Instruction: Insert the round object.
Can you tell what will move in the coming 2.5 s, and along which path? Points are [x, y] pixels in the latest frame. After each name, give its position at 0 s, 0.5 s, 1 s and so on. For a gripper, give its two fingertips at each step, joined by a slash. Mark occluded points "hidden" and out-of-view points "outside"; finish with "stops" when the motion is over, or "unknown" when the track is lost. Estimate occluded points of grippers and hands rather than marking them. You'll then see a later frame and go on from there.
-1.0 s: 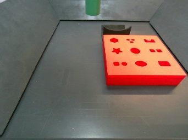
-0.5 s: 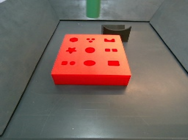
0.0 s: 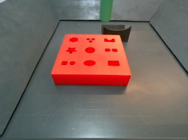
green cylinder peg: [106, 8] [96, 22] [93, 29] [91, 35] [88, 36] [92, 43]
gripper: outside [101, 20]/[89, 19] [91, 32]/[80, 31] [96, 33]/[85, 31] [95, 34]/[83, 33] [98, 41]/[87, 39]

